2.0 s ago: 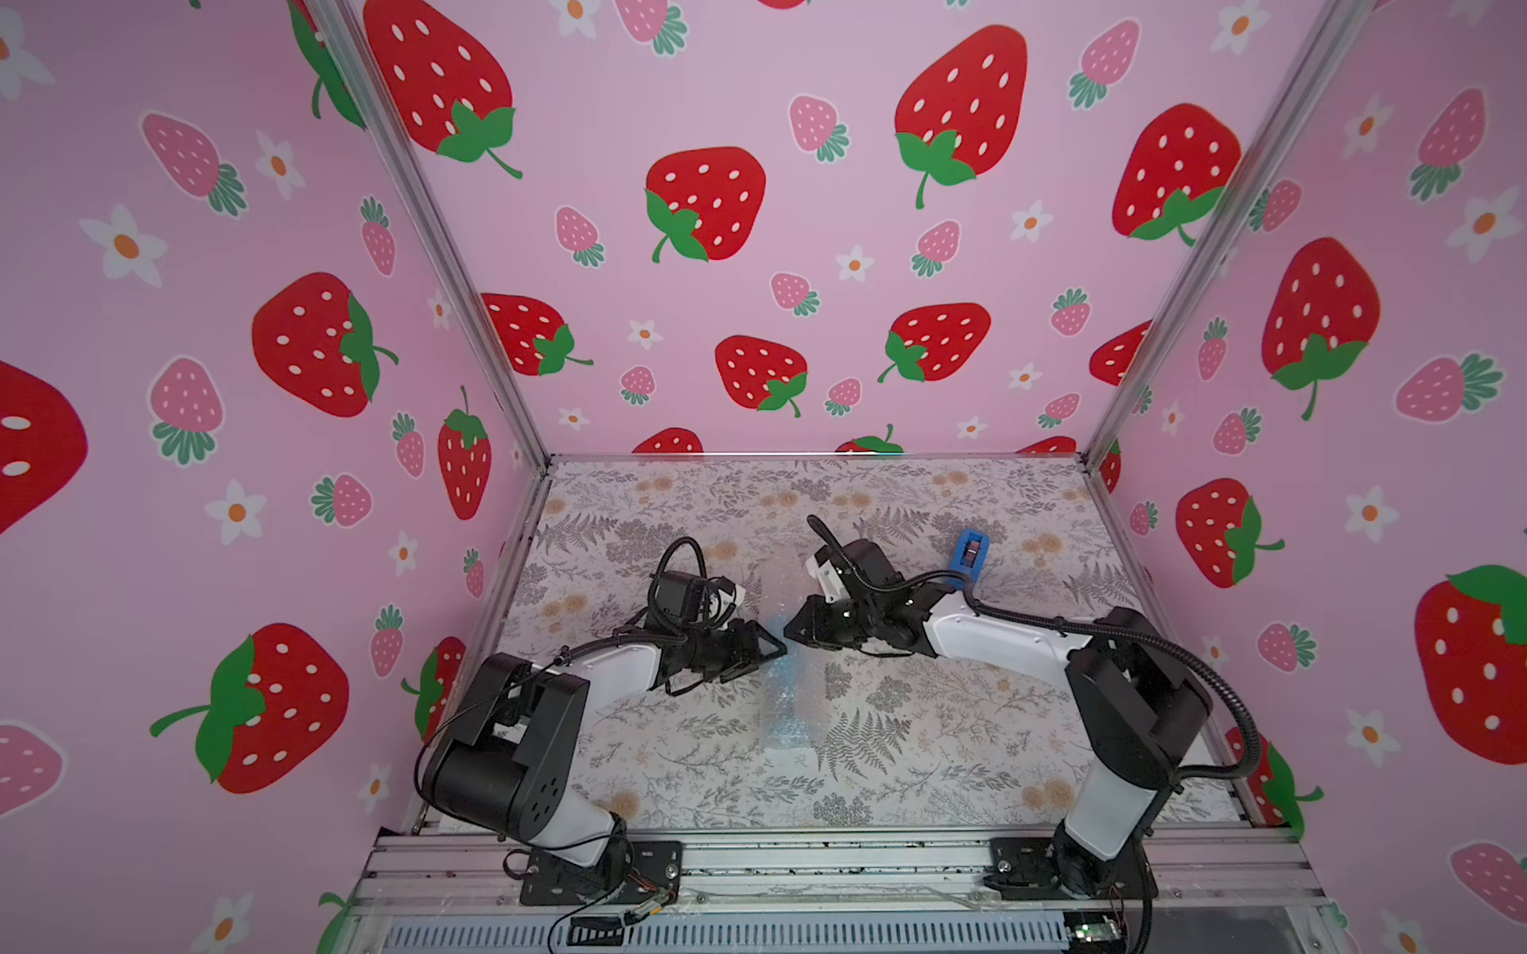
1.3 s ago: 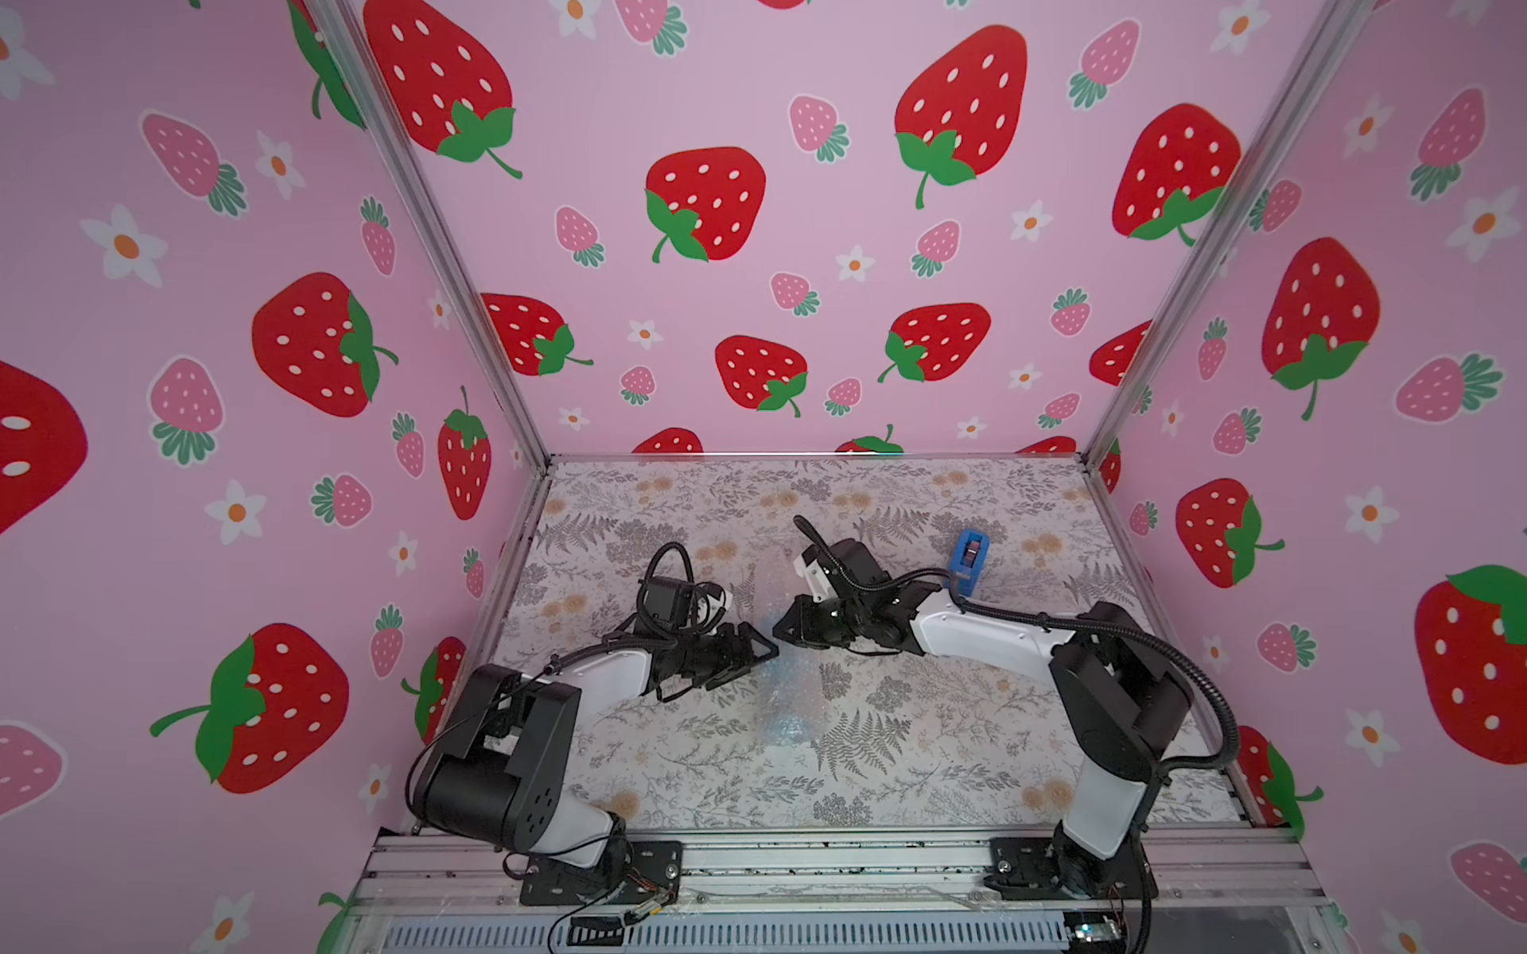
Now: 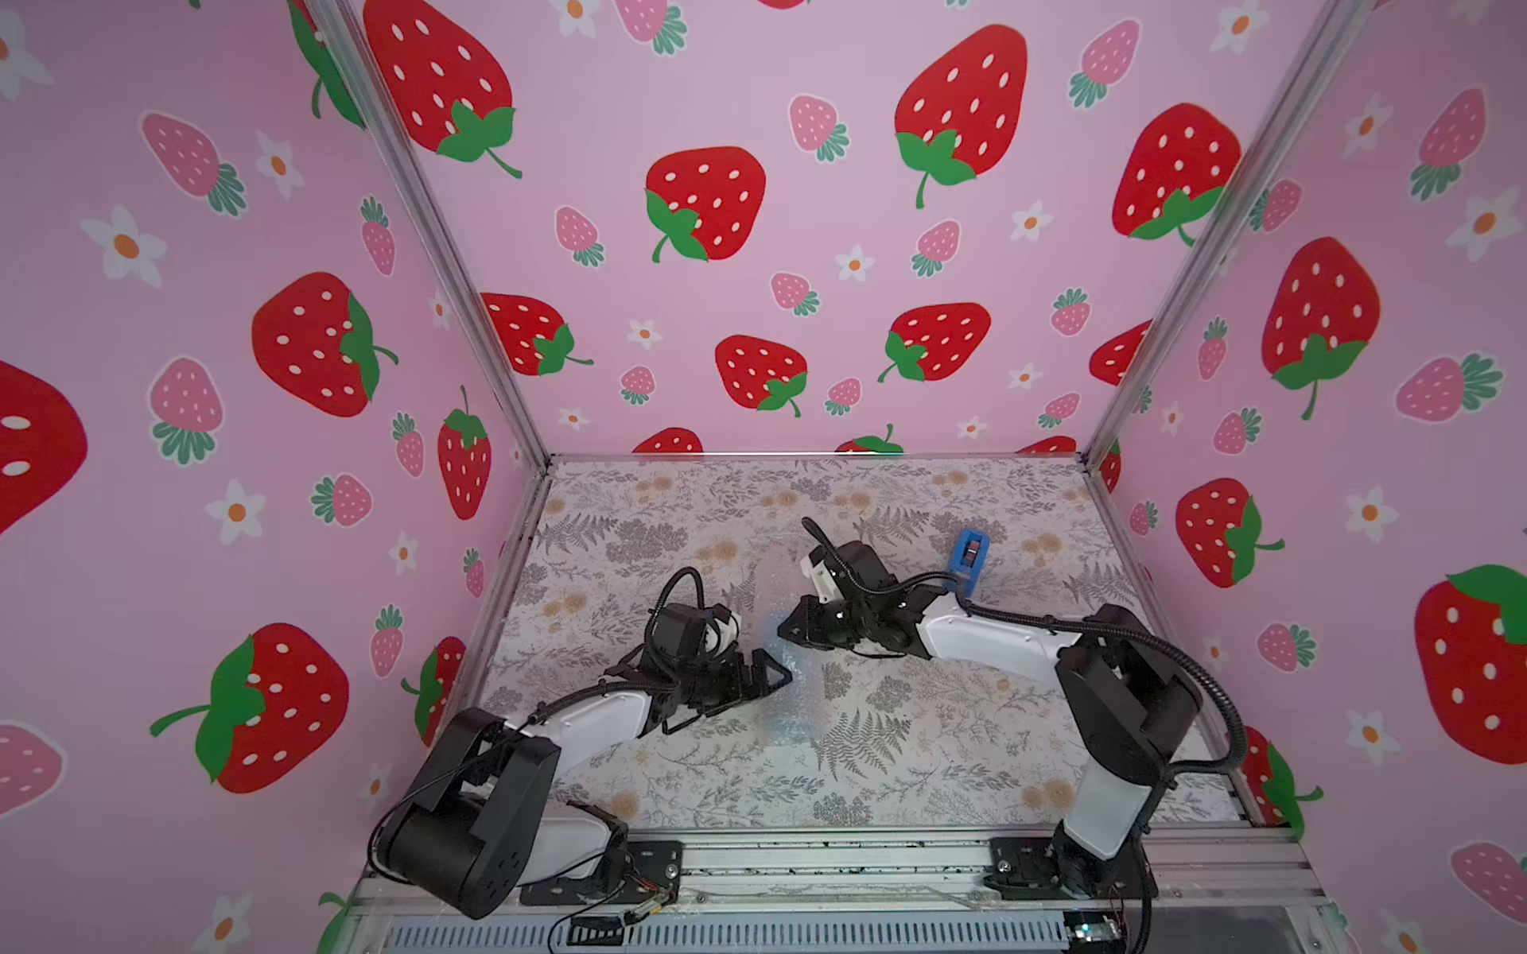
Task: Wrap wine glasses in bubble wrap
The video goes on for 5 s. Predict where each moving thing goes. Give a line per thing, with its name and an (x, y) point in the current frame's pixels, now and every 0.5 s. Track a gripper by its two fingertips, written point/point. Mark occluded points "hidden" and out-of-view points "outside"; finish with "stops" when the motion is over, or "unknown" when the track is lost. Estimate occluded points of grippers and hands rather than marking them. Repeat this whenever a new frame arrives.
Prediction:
robot's left gripper: (751, 693)/(790, 678) (767, 689)/(800, 679) (778, 684)/(805, 678) (789, 683)/(810, 681) (795, 681)/(814, 680) stops
robot's right gripper: (781, 629)/(787, 631) (797, 626)/(804, 628) (859, 584)/(869, 589) (979, 575)/(989, 583) (973, 564)/(982, 572) (968, 561)/(977, 568) (965, 563)/(967, 565) (967, 563)/(968, 564) (950, 588)/(951, 589) (953, 598)/(954, 599) (958, 609)/(959, 610)

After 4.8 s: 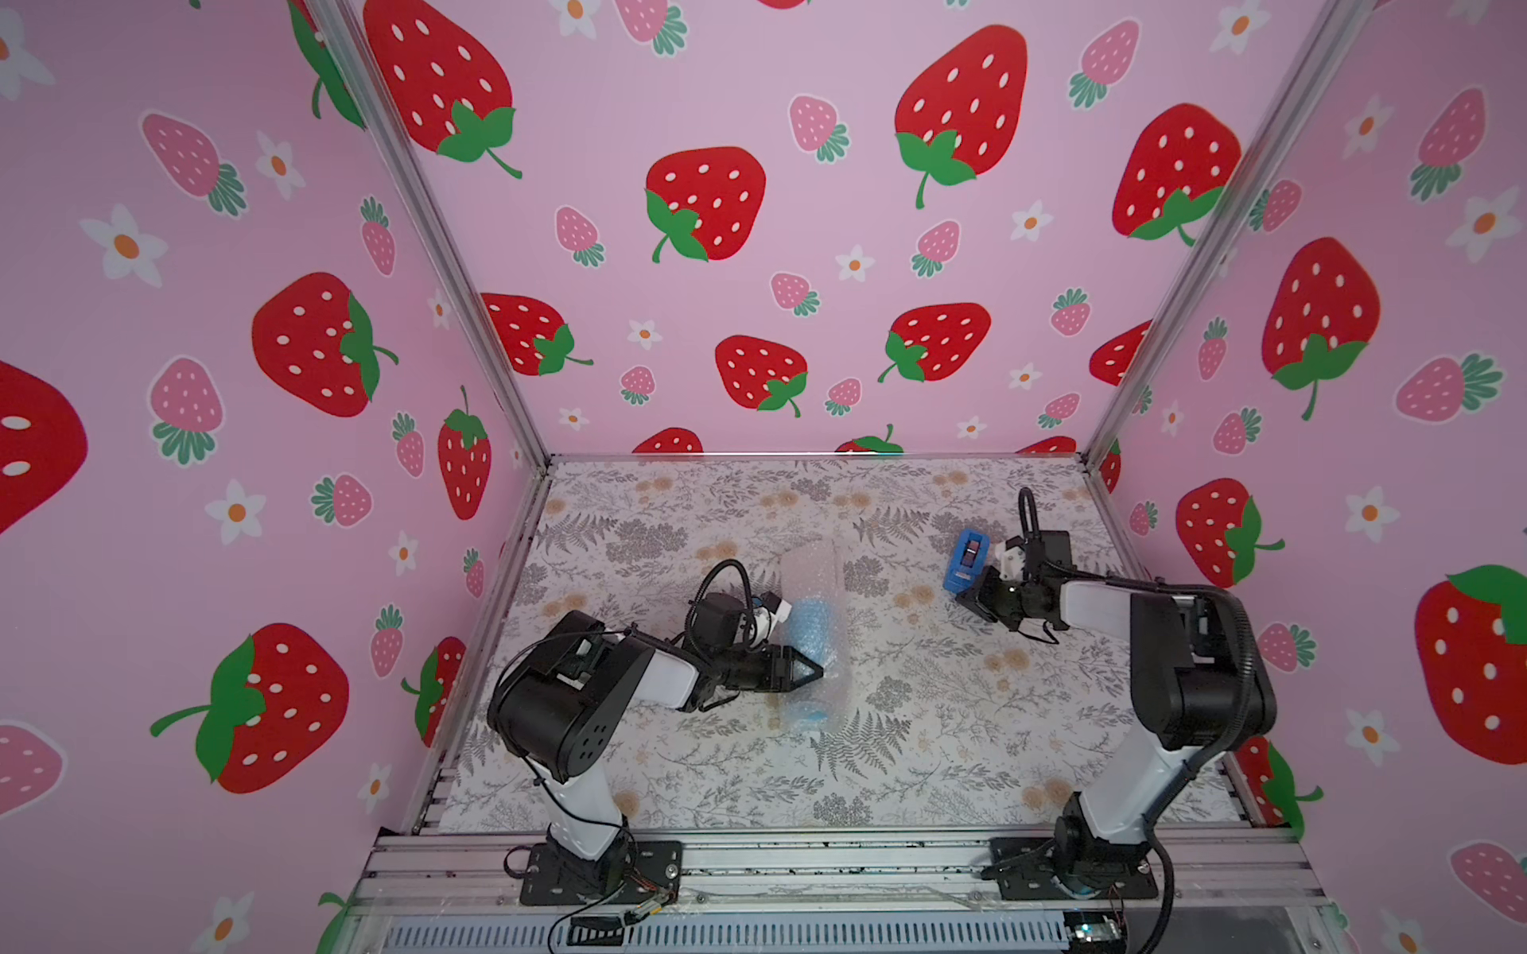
robot's right gripper: (958, 600)/(959, 601) (940, 613)/(941, 614) (842, 649)/(843, 649) (833, 673)/(834, 672) (826, 667)/(827, 666) (826, 659)/(826, 658) (823, 659)/(828, 655) (819, 657)/(828, 650) (818, 660)/(828, 654) (811, 662)/(836, 651) (824, 655)/(853, 643)

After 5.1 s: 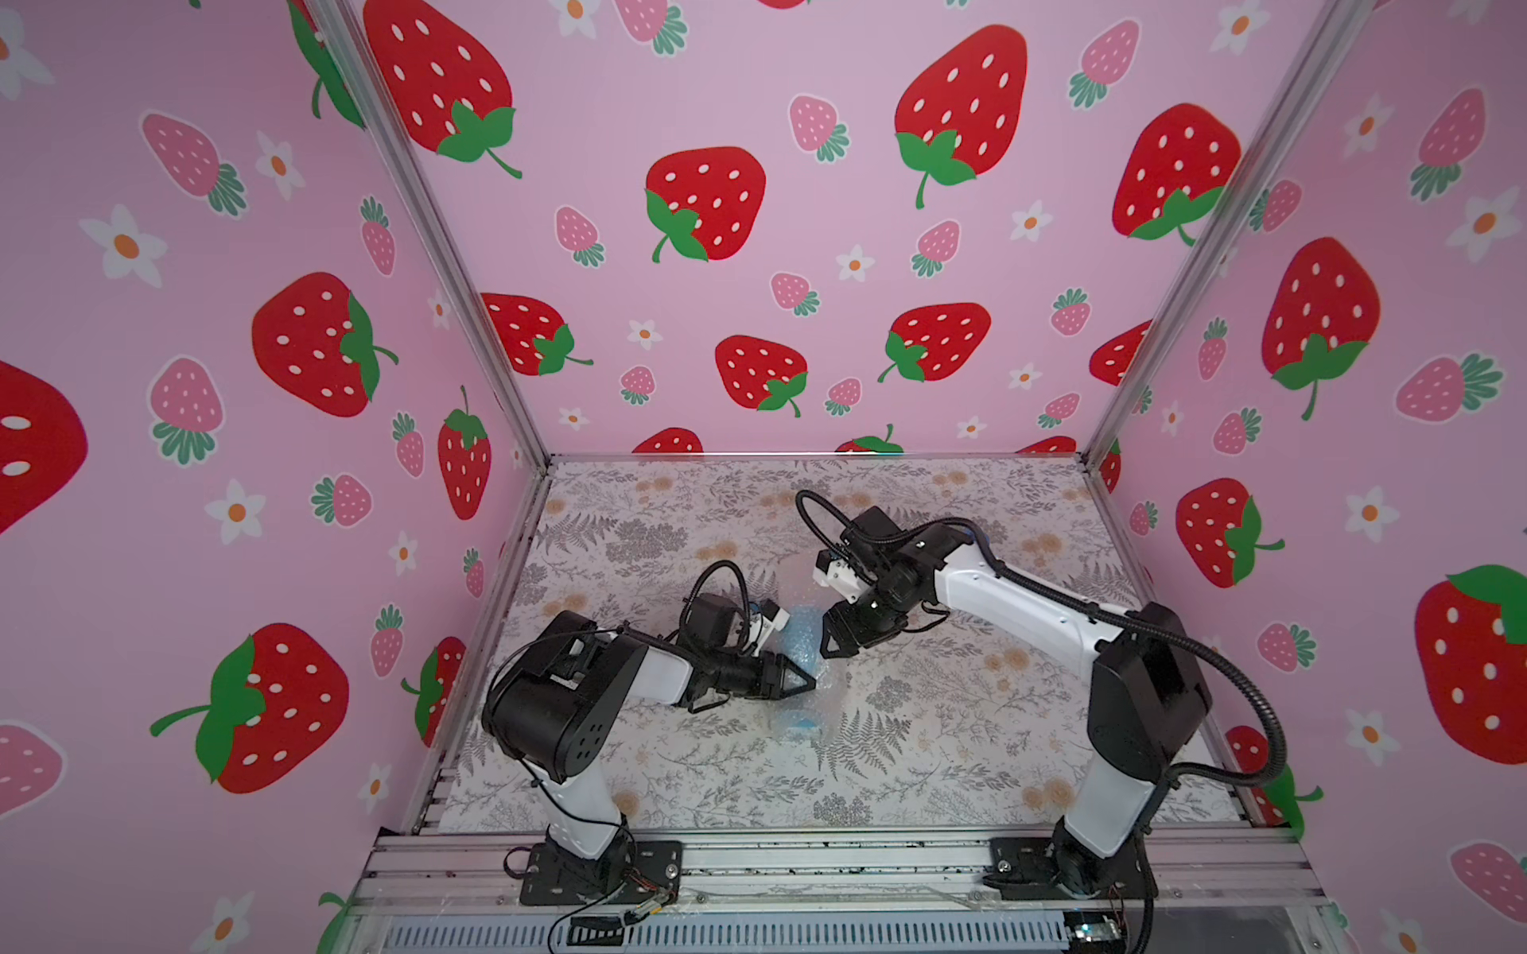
bubble-wrapped blue wine glass: (806, 646) (806, 646) (806, 646) (806, 646) (807, 646) (809, 646) (811, 641) (813, 635) (829, 617) (855, 596) (873, 609)
robot's left gripper: (801, 686)/(814, 685) (801, 686)/(814, 686) (800, 686)/(814, 686) (800, 686)/(814, 686) (787, 677)/(815, 675) (782, 649)/(819, 643) (791, 642)/(830, 635) (799, 639)/(830, 636) (805, 617)/(834, 618) (851, 584)/(879, 610) (859, 602)/(888, 633)
robot's right gripper: (824, 654)/(850, 643) (811, 642)/(821, 640) (818, 651)/(827, 650) (827, 647)/(839, 645) (859, 626)/(876, 627) (848, 633)/(864, 634) (834, 627)/(850, 629) (831, 622)/(847, 623) (893, 592)/(911, 593) (910, 583)/(928, 582) (921, 600)/(940, 599)

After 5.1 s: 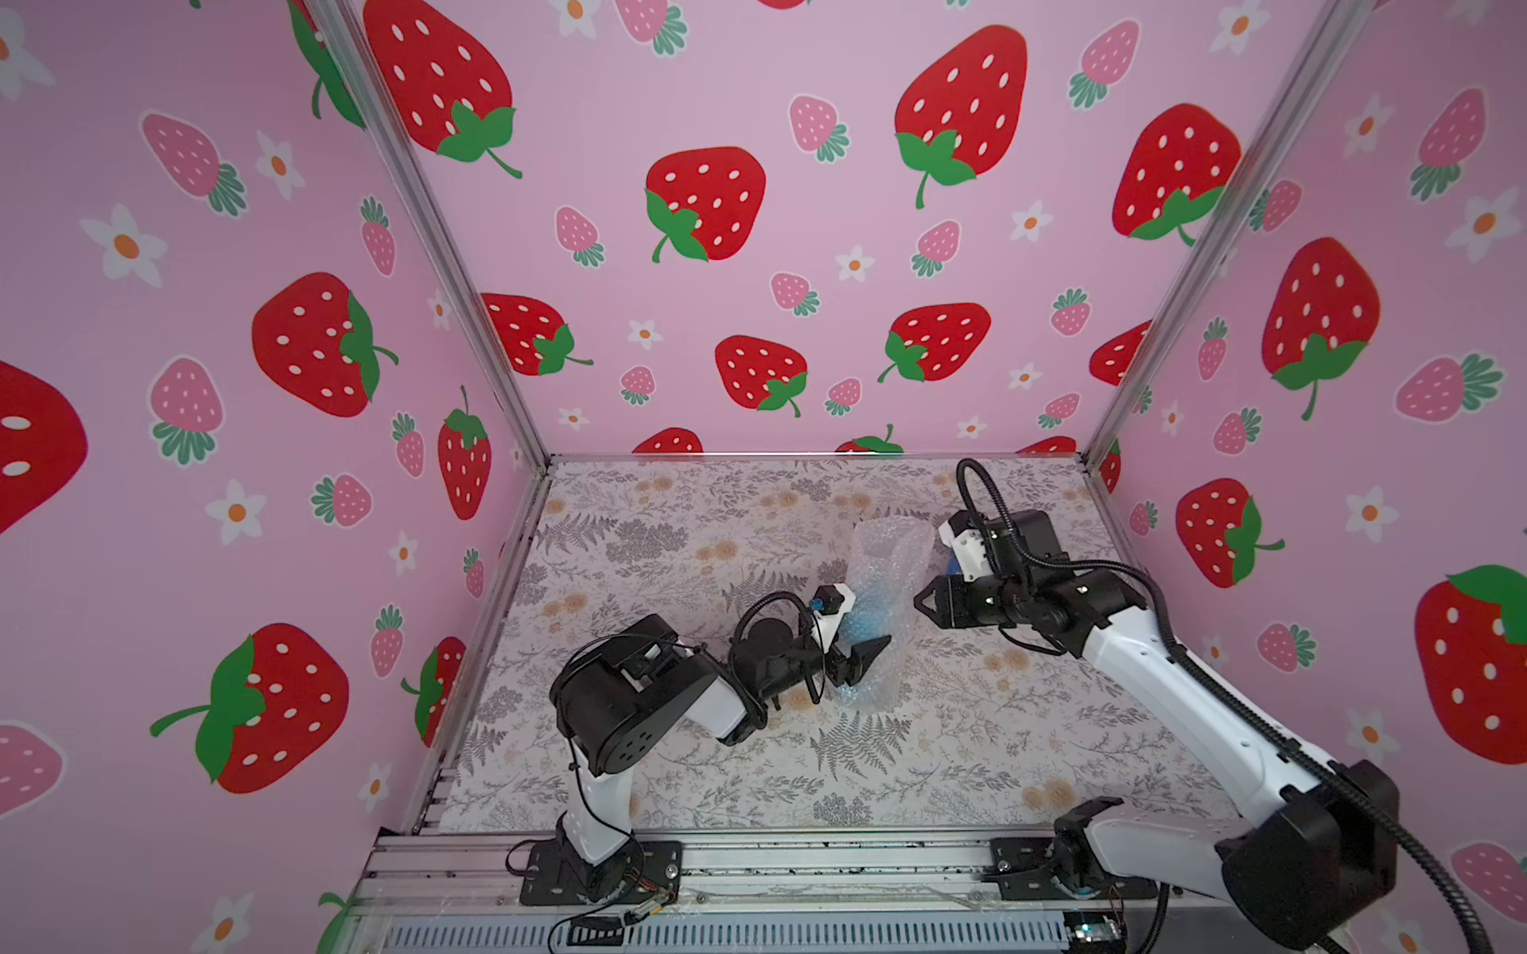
bubble-wrapped blue wine glass: (878, 613) (876, 620) (863, 626) (849, 632) (839, 634) (840, 634) (846, 640) (844, 646) (843, 654) stops
robot's left gripper: (860, 606)/(889, 638) (860, 614)/(887, 649) (856, 615)/(882, 653) (825, 607)/(863, 657) (833, 599)/(863, 641) (833, 615)/(844, 635) (834, 622)/(842, 641) (836, 631)/(842, 650) (836, 621)/(843, 640) (813, 627)/(826, 654) (808, 627)/(823, 650)
robot's right gripper: (915, 602)/(935, 601) (886, 601)/(908, 596) (867, 621)/(882, 616) (854, 627)/(868, 622) (841, 628)/(851, 626) (842, 631)/(858, 627) (882, 590)/(898, 589) (840, 586)/(856, 584) (835, 619)/(844, 616) (849, 638)/(854, 635) (836, 647)/(841, 645)

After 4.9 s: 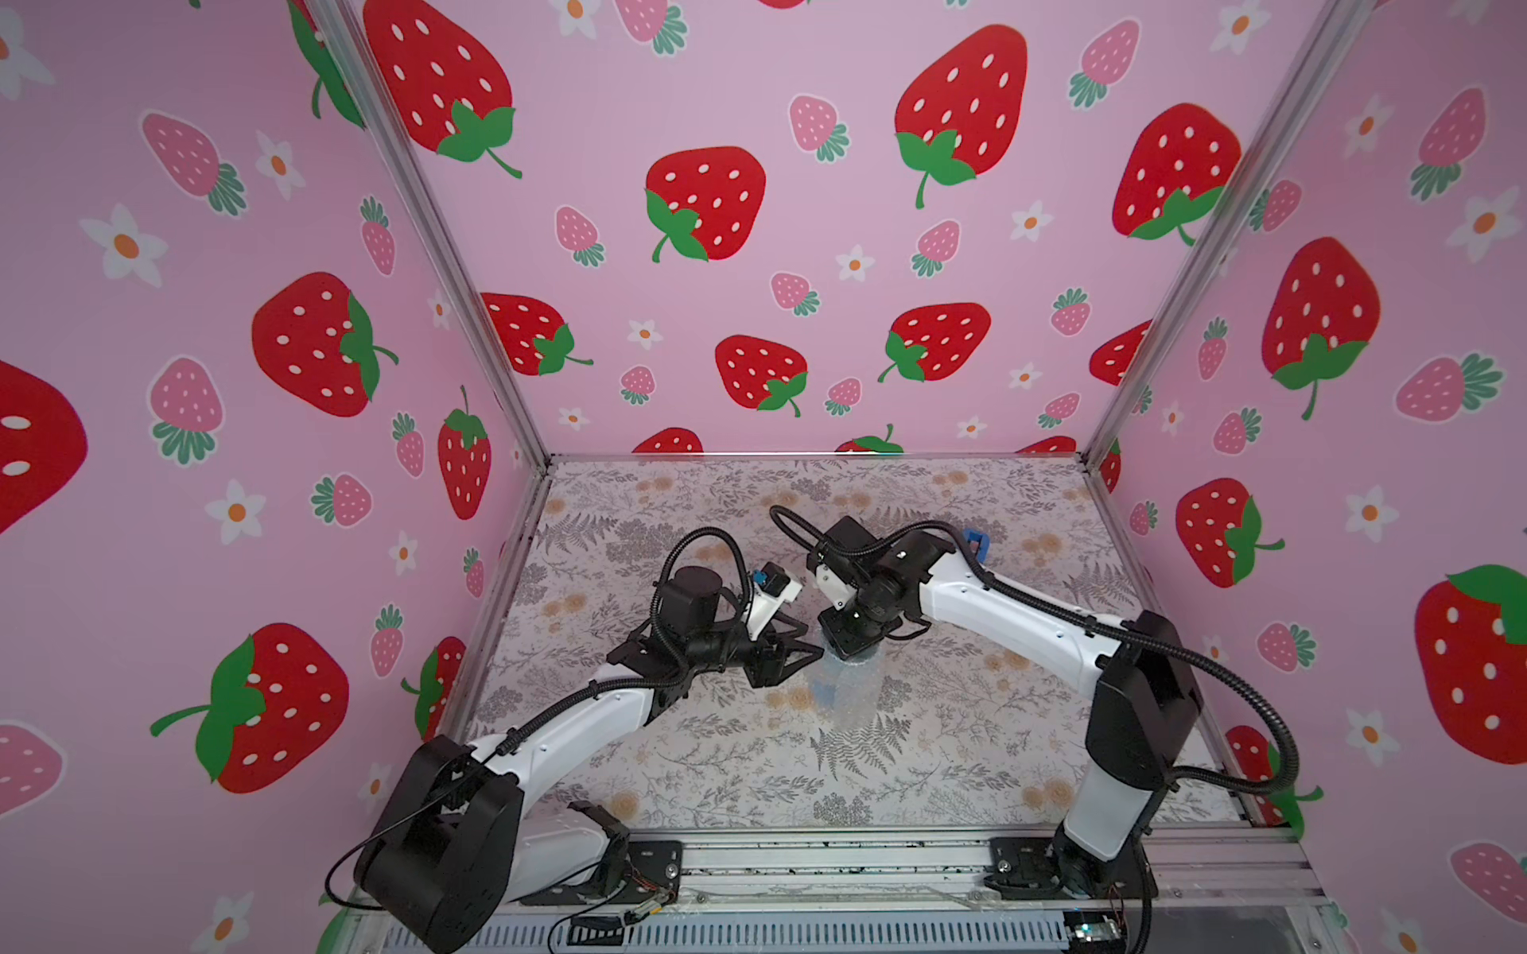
robot's left gripper: (807, 630)/(822, 653) (811, 620)/(827, 642) (810, 624)/(827, 646) (807, 614)/(828, 640) (803, 613)/(824, 638) (801, 609)/(823, 633) (795, 588)/(823, 611) (625, 559)/(688, 558) (558, 608)/(617, 589) (592, 608)/(647, 596) (600, 595)/(656, 586)
robot's right gripper: (836, 647)/(841, 645) (839, 646)/(844, 643) (840, 623)/(846, 621) (861, 608)/(867, 605) (850, 622)/(857, 621) (856, 610)/(862, 608) (873, 591)/(884, 587) (983, 575)/(1044, 577) (1029, 571)/(1093, 579) (1030, 584)/(1093, 589) (1014, 590)/(1073, 592)

